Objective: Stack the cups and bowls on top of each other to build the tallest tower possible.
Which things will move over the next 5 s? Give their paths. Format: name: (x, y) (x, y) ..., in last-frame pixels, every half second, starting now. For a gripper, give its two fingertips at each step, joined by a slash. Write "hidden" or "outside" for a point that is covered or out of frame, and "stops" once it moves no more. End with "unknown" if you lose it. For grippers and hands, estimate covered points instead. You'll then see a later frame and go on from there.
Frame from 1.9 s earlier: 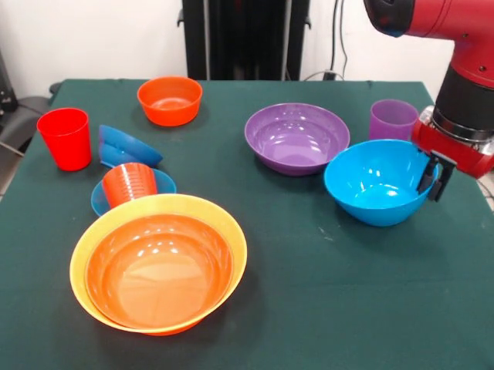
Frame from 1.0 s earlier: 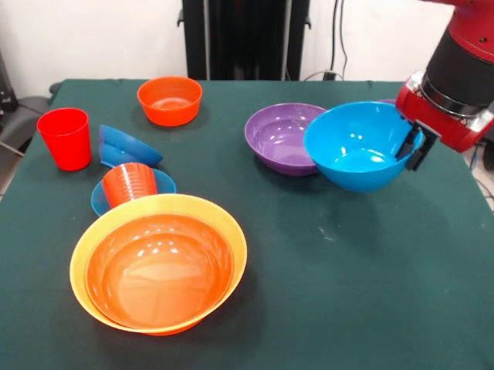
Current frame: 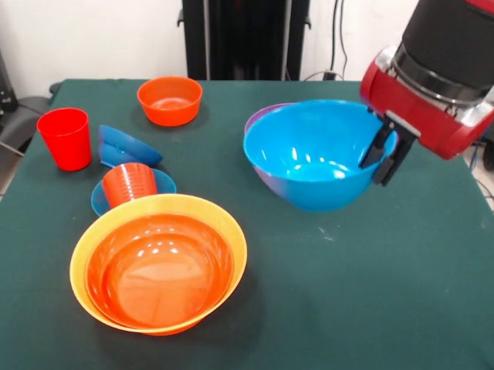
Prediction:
large light blue bowl: (319, 154) (295, 122) (242, 196) (210, 213) (181, 206) (130, 183) (112, 198) (142, 221) (158, 225) (168, 255) (162, 256)
gripper: (376, 180)/(376, 180) (364, 144)/(364, 144) (314, 221)/(314, 221) (272, 260)/(272, 260) (239, 237)/(239, 237) (185, 207)/(185, 207) (156, 218)/(156, 218) (194, 244)/(194, 244) (216, 248)/(216, 248) (220, 254)/(200, 240) (223, 256)/(191, 235)

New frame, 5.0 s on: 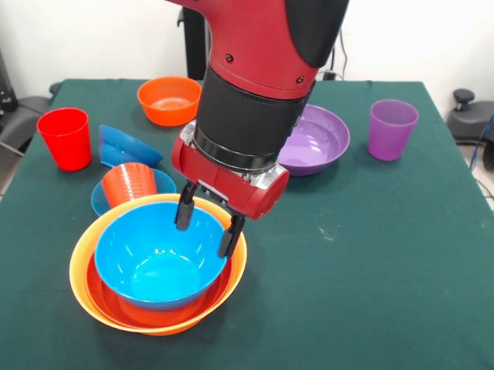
gripper: (223, 256)/(191, 235) (227, 254)/(195, 233) (277, 220)/(240, 200) (317, 165)/(279, 147) (363, 143)/(327, 130) (388, 138)/(356, 126) (363, 150)/(335, 137) (326, 171)/(302, 157) (315, 175)/(293, 159) (321, 174)/(298, 158) (335, 139)/(309, 123)

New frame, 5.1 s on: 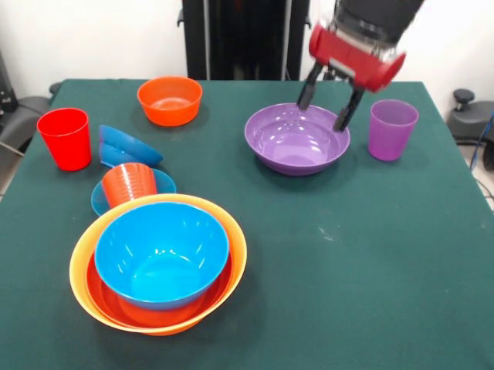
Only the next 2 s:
gripper: (337, 129)/(310, 112) (342, 83)/(312, 67) (326, 84)/(297, 71) (273, 90)/(248, 77) (250, 87)/(227, 74)

